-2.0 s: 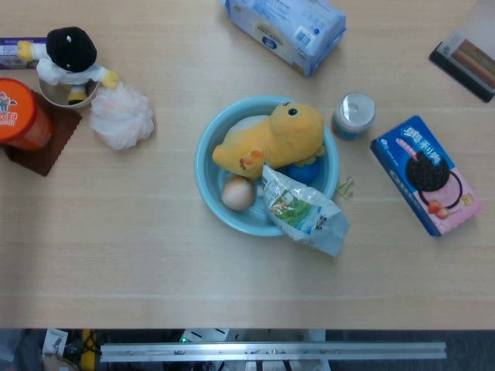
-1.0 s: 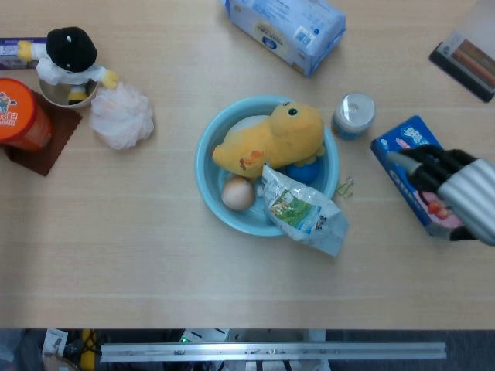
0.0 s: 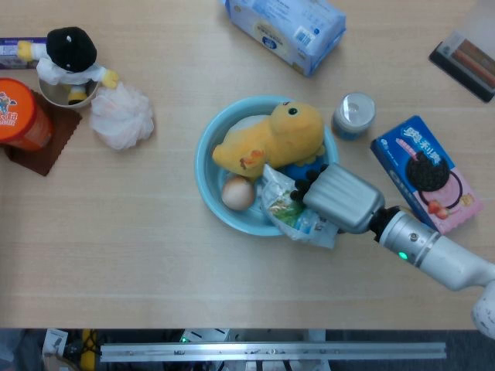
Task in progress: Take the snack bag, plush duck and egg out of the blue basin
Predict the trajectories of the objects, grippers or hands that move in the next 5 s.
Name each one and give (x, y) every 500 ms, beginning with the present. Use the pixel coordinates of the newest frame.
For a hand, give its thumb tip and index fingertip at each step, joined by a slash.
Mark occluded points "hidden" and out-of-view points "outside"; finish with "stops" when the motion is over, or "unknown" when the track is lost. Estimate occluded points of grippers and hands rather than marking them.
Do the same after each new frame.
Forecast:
snack bag: (299, 209) (312, 178) (367, 134) (447, 89) (439, 106) stops
yellow plush duck: (270, 140) (269, 123) (273, 125) (273, 125) (273, 125) (273, 125) (273, 125) (275, 129) (277, 85) (288, 39) (269, 39)
egg: (238, 193) (243, 182) (249, 183) (249, 183) (249, 183) (249, 183) (249, 183) (249, 180) (255, 184) (266, 188) (266, 188)
blue basin: (267, 165) (268, 148) (271, 149) stops
blue ball: (302, 168) (308, 148) (306, 149) (306, 149) (306, 149) (306, 149) (306, 149) (307, 159) stops
green glue stick: (281, 190) (286, 175) stops
five-fingered robot hand: (323, 226)/(296, 200) (334, 201)/(312, 169) (389, 169)/(368, 131) (456, 128)/(449, 81) (424, 133)/(396, 56) (365, 142)/(317, 73) (312, 141)/(274, 82) (308, 141)/(281, 98) (322, 102)/(300, 55) (331, 63)/(316, 11) (303, 66)/(291, 8)

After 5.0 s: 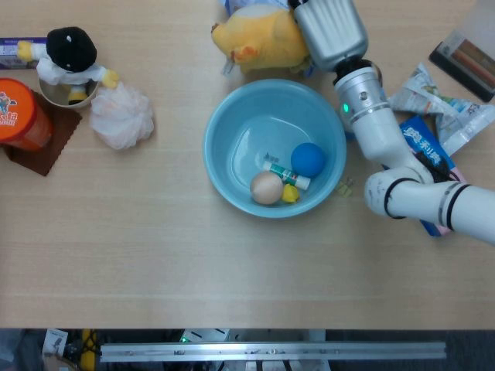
yellow plush duck: (269, 39) (260, 52) stops
egg: (266, 188) (266, 188) (266, 188) (266, 188) (266, 188) (266, 188) (267, 188) (271, 190) (274, 178) (310, 154) (373, 141)
blue ball: (308, 159) (308, 159) (308, 159) hidden hidden (308, 159) (308, 159) (309, 151) (309, 148) hidden (309, 148)
five-fingered robot hand: (303, 66)/(291, 8) (283, 91)/(253, 26) (283, 137)/(244, 92) (287, 183)/(249, 154) (294, 196)/(255, 166) (286, 197)/(248, 168) (284, 199)/(245, 170) (285, 199)/(248, 172) (289, 186)/(255, 159) (326, 165)/(297, 135) (388, 156)/(362, 121)

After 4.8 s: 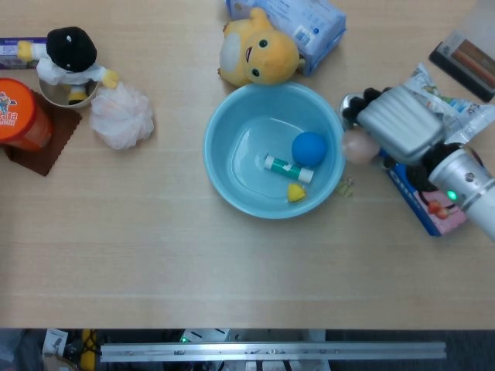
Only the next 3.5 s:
egg: (360, 145) (391, 135) (412, 122) (409, 104) (370, 88) (352, 56) (359, 54) (350, 61)
five-fingered robot hand: (377, 159)/(348, 125) (406, 150)/(382, 114) (426, 137)/(405, 99) (428, 122)/(407, 82) (414, 126)/(385, 71) (394, 133)/(361, 74) (431, 137)/(403, 69) outside

